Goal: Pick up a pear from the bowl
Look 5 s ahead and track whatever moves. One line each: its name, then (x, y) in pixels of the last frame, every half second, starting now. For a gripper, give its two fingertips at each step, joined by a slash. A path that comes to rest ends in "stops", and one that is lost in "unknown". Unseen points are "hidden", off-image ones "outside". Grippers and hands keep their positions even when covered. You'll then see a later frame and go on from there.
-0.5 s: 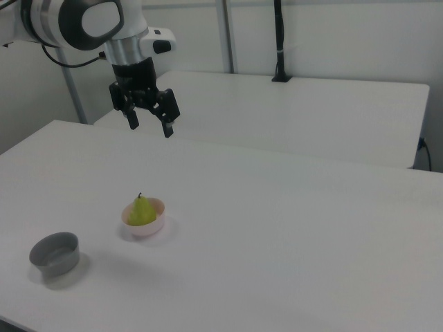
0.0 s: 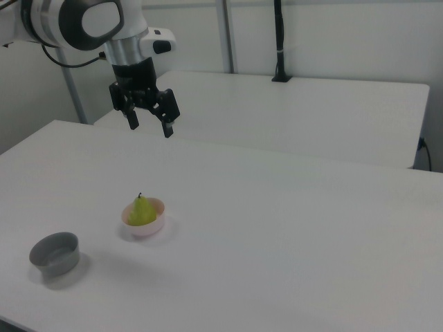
green pear: (142, 212) (142, 212) (142, 212) (142, 212) (142, 212) (142, 212) (142, 212) (143, 210) (144, 209) (160, 189) (178, 166)
gripper: (169, 135)/(137, 128) (169, 135)/(137, 128) (169, 136)/(137, 129) (162, 133)/(127, 132) (153, 154)/(119, 154) (147, 181)/(118, 179) (151, 206)/(123, 203) (151, 214)/(132, 212) (152, 212)/(134, 209) (156, 175)/(137, 173) (177, 143)/(157, 142)

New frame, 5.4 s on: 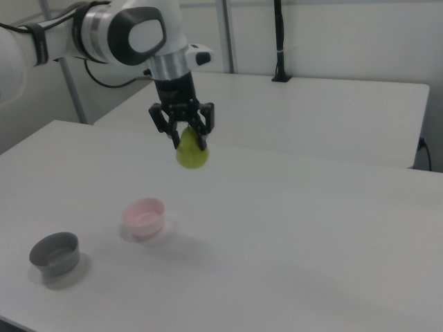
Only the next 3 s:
green pear: (192, 149) (225, 186) (257, 221) (258, 232) stops
gripper: (203, 148)/(180, 148) (241, 181)/(218, 178) (269, 223)/(247, 220) (269, 233)/(247, 229) (276, 216)/(242, 210) (221, 155)/(184, 150) (162, 132)/(127, 127)

